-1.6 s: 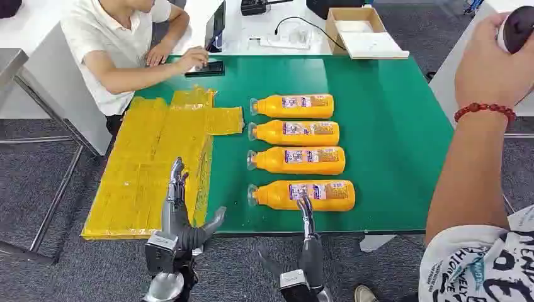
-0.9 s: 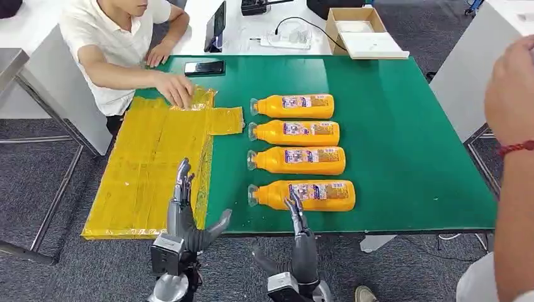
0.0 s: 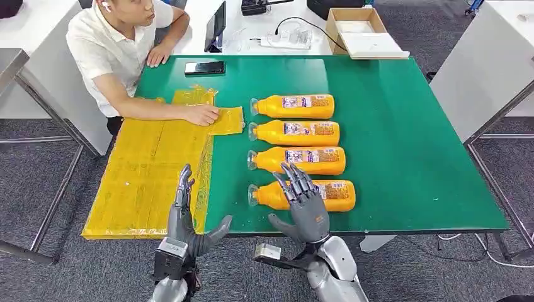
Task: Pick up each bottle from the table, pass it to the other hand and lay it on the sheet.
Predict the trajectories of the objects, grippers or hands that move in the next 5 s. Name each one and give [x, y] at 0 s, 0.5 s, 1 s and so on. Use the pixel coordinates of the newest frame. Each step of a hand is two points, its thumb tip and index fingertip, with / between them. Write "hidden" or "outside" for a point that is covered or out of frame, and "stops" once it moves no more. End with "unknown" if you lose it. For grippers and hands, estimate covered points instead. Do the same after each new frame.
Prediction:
orange detergent bottle: [304, 195] [304, 195] [304, 195] [304, 195] [304, 195] [304, 195] [304, 192] [307, 187] [307, 186] [281, 187] [253, 189]
left robot hand: [230, 217]/[189, 164] [230, 214]/[188, 162] [229, 212]/[187, 159] [228, 211]/[186, 159] [231, 214]/[190, 161] [235, 217]/[196, 164] [236, 217]/[197, 163] [237, 215]/[200, 161] [232, 213]/[194, 164] [214, 212]/[177, 180] [243, 239]/[212, 194]
right robot hand: [270, 216]/[276, 174] [276, 220]/[279, 177] [283, 223]/[282, 181] [288, 223]/[283, 182] [294, 218]/[289, 178] [300, 213]/[298, 172] [305, 208]/[305, 169] [312, 204]/[311, 173] [311, 204]/[311, 174] [286, 211]/[292, 178] [259, 212]/[267, 176]

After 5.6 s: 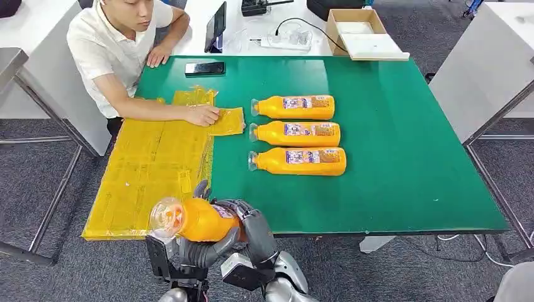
orange detergent bottle: [203, 221] [194, 211] [185, 202] [175, 190] [164, 177] stops
orange detergent bottle: [299, 160] [299, 160] [299, 160] [299, 160] [299, 160] [299, 160] [299, 160] [300, 165] [301, 172] [302, 184] [300, 195]
left robot hand: [237, 229]/[205, 181] [223, 218]/[194, 184] [210, 207]/[182, 187] [195, 197]/[174, 178] [180, 189]/[168, 161] [170, 191]/[167, 155] [173, 195]/[176, 152] [183, 193]/[175, 144] [192, 189]/[165, 135] [187, 188]/[138, 139] [179, 202]/[117, 161]
right robot hand: [225, 244]/[212, 202] [217, 255]/[214, 203] [209, 267]/[216, 205] [214, 270]/[224, 201] [229, 267]/[236, 195] [232, 264]/[238, 192] [232, 263]/[235, 193] [232, 267]/[234, 197] [233, 271]/[234, 201] [239, 267]/[242, 202] [278, 240]/[283, 188]
human hand (seated man's right) on the left: [216, 109]/[219, 116] [216, 109]/[219, 116] [215, 109]/[219, 116] [215, 109]/[218, 116] [215, 109]/[218, 116] [214, 110]/[218, 116] [215, 110]/[218, 117] [229, 126]/[230, 135] [252, 153]/[250, 165] [264, 175]/[260, 190] [239, 176]/[235, 196]
human hand with red bracelet on the right: outside outside outside outside [476, 159]/[460, 133] [488, 161]/[475, 135] [515, 157]/[510, 129] outside outside outside outside

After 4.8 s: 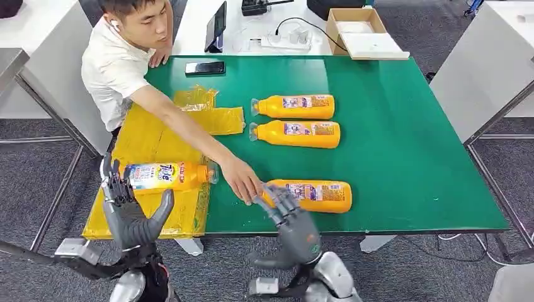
orange detergent bottle: [161, 178] [160, 178] [176, 104] [180, 89] stops
orange detergent bottle: [301, 196] [299, 194] [299, 192] [296, 185] [292, 179] [289, 175] [274, 167] [249, 172] [207, 202] [180, 223] [170, 222]
left robot hand: [170, 190]/[108, 154] [193, 220]/[132, 172] [197, 222]/[138, 173] [206, 223]/[151, 167] [208, 221]/[156, 162] [209, 218]/[159, 158] [217, 223]/[178, 174] [227, 232]/[193, 185] [224, 232]/[191, 183] [214, 228]/[193, 183] [203, 225]/[191, 194]
right robot hand: [249, 258]/[255, 199] [320, 214]/[326, 171] [325, 212]/[329, 168] [316, 203]/[318, 160] [314, 196]/[314, 160] [314, 190]/[312, 162] [296, 190]/[302, 156] [273, 198]/[282, 158] [239, 226]/[243, 182] [215, 247]/[218, 200] [224, 248]/[230, 197]
human hand (seated man's right) on the left: [262, 185]/[258, 201] [204, 163]/[201, 189] [211, 97]/[205, 113] [221, 105]/[217, 115] [222, 114]/[219, 122] stops

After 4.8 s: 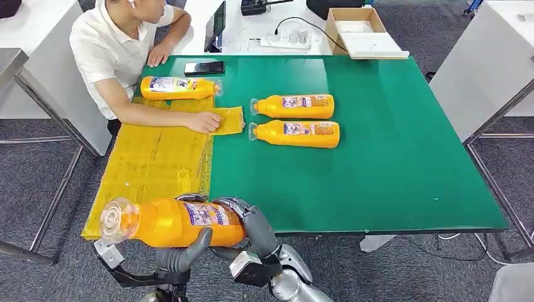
orange detergent bottle: [176, 223] [161, 222] [147, 220] [160, 201] [161, 186] [160, 179] [164, 179] [164, 179] [164, 179] [168, 163] [173, 141]
orange detergent bottle: [296, 133] [296, 133] [296, 133] [296, 133] [296, 133] [297, 134] [298, 135] [299, 156] [300, 183] [301, 188] [300, 188]
left robot hand: [209, 229]/[200, 195] [196, 220]/[177, 193] [183, 211]/[154, 190] [179, 209]/[166, 178] [173, 201]/[170, 166] [179, 196]/[175, 156] [183, 188]/[155, 145] [168, 177]/[100, 145] [184, 202]/[111, 168] [208, 225]/[149, 180] [224, 233]/[174, 181]
right robot hand: [212, 248]/[214, 200] [243, 247]/[254, 191] [274, 247]/[295, 182] [299, 243]/[318, 177] [304, 242]/[322, 174] [298, 242]/[314, 173] [297, 243]/[313, 175] [293, 238]/[312, 179] [299, 222]/[322, 175] [329, 208]/[347, 164] [341, 204]/[350, 162]
human hand (seated man's right) on the left: [220, 118]/[219, 125] [220, 118]/[219, 125] [220, 118]/[219, 125] [221, 118]/[220, 125] [220, 118]/[219, 126] [221, 119]/[219, 127] [239, 119]/[238, 130] [263, 144]/[261, 159] [255, 168]/[252, 183] [222, 155]/[219, 171] [198, 147]/[195, 161]
human hand with red bracelet on the right: outside outside outside [448, 163]/[433, 144] [471, 154]/[460, 134] [505, 137]/[499, 115] [522, 125]/[518, 102] outside outside outside outside

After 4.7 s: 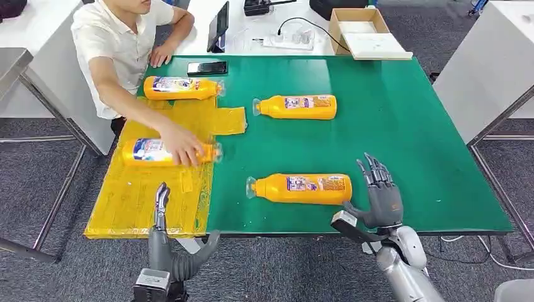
orange detergent bottle: [170, 152] [174, 134] [179, 116] [180, 109] stops
orange detergent bottle: [301, 189] [300, 188] [298, 187] [297, 188] [296, 189] [295, 187] [296, 177] [296, 167] [289, 164] [252, 189] [214, 214]
left robot hand: [217, 232]/[164, 183] [229, 234]/[181, 180] [242, 237]/[198, 177] [247, 238]/[205, 176] [248, 237]/[207, 175] [247, 236]/[206, 174] [236, 232]/[196, 174] [225, 228]/[185, 174] [218, 227]/[180, 174] [222, 233]/[194, 177] [225, 240]/[208, 180]
right robot hand: [345, 203]/[358, 160] [339, 205]/[345, 164] [334, 208]/[332, 168] [331, 208]/[325, 171] [329, 206]/[323, 173] [326, 205]/[322, 174] [321, 202]/[326, 169] [317, 200]/[329, 165] [307, 203]/[325, 166] [281, 229]/[289, 184] [254, 255]/[252, 203]
human hand (seated man's right) on the left: [204, 146]/[199, 163] [194, 148]/[192, 160] [185, 149]/[186, 158] [181, 150]/[183, 157] [182, 150]/[184, 157] [183, 150]/[184, 157] [183, 150]/[185, 157] [183, 150]/[185, 157] [182, 148]/[184, 154] [175, 137]/[178, 142] [168, 126]/[171, 129]
human hand with red bracelet on the right: outside outside [532, 90]/[522, 84] [532, 92]/[519, 93] [531, 95]/[515, 107] [531, 97]/[511, 118] outside outside outside outside outside

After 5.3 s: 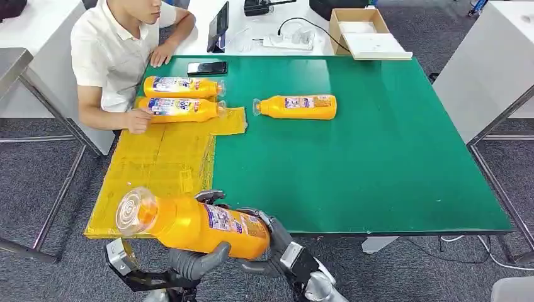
orange detergent bottle: [199, 225] [194, 224] [189, 220] [185, 204] [181, 188] [179, 179] [180, 179] [180, 178] [180, 177] [178, 174] [174, 160]
orange detergent bottle: [295, 106] [295, 106] [295, 106] [295, 106] [295, 106] [295, 106] [295, 106] [298, 117] [302, 143] [306, 189] [305, 189]
left robot hand: [228, 244]/[222, 192] [225, 240]/[212, 195] [219, 234]/[204, 195] [205, 220]/[199, 182] [192, 207]/[195, 168] [189, 200]/[195, 156] [196, 201]/[196, 153] [189, 191]/[168, 139] [180, 186]/[134, 131] [186, 204]/[124, 151] [201, 214]/[140, 158]
right robot hand: [242, 264]/[238, 210] [262, 252]/[262, 193] [282, 242]/[287, 178] [304, 235]/[313, 173] [325, 229]/[340, 168] [335, 226]/[350, 165] [331, 227]/[345, 167] [332, 231]/[346, 171] [331, 230]/[350, 174] [319, 216]/[340, 169] [307, 213]/[309, 168]
human hand (seated man's right) on the left: [150, 112]/[153, 118] [138, 115]/[141, 121] [128, 117]/[131, 124] [128, 117]/[131, 124] [128, 117]/[131, 124] [128, 114]/[132, 121] [131, 98]/[135, 104] [202, 110]/[201, 121] [271, 139]/[266, 154] [248, 174]/[241, 189] [209, 159]/[200, 170]

